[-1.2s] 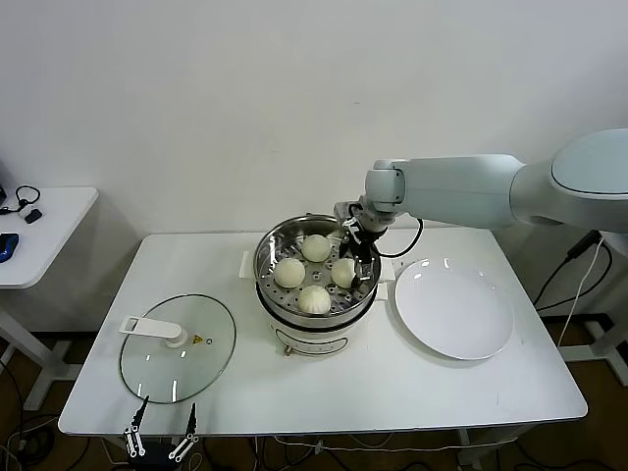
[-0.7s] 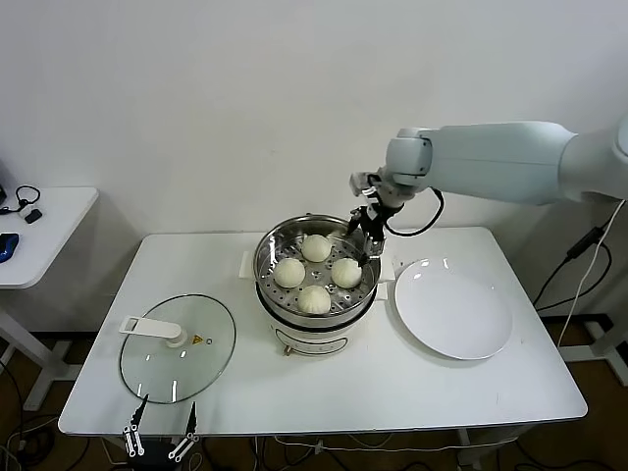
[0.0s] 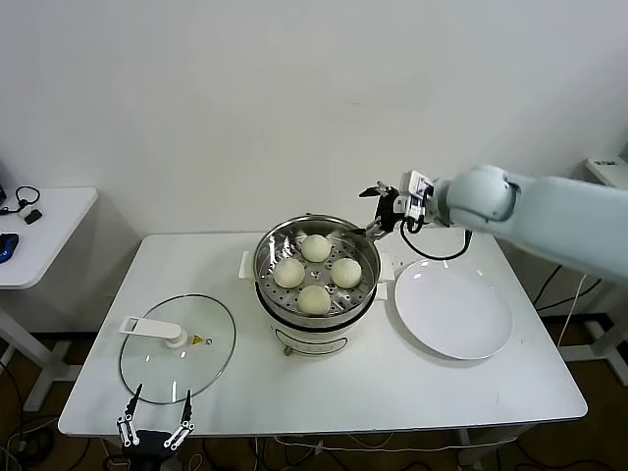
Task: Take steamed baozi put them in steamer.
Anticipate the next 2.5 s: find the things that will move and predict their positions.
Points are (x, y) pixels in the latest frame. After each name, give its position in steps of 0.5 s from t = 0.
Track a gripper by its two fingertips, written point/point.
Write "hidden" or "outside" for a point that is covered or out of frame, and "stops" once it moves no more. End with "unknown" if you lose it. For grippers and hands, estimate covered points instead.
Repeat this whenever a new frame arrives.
robot's left gripper: (142, 385)/(189, 390) (141, 383)/(189, 388) (141, 379)/(189, 383) (142, 378)/(190, 380) stops
robot's right gripper: (363, 195)/(353, 230) (380, 190)/(352, 221) (422, 193)/(380, 211) (452, 276)/(407, 282) (441, 340)/(398, 342) (438, 360)/(394, 362)

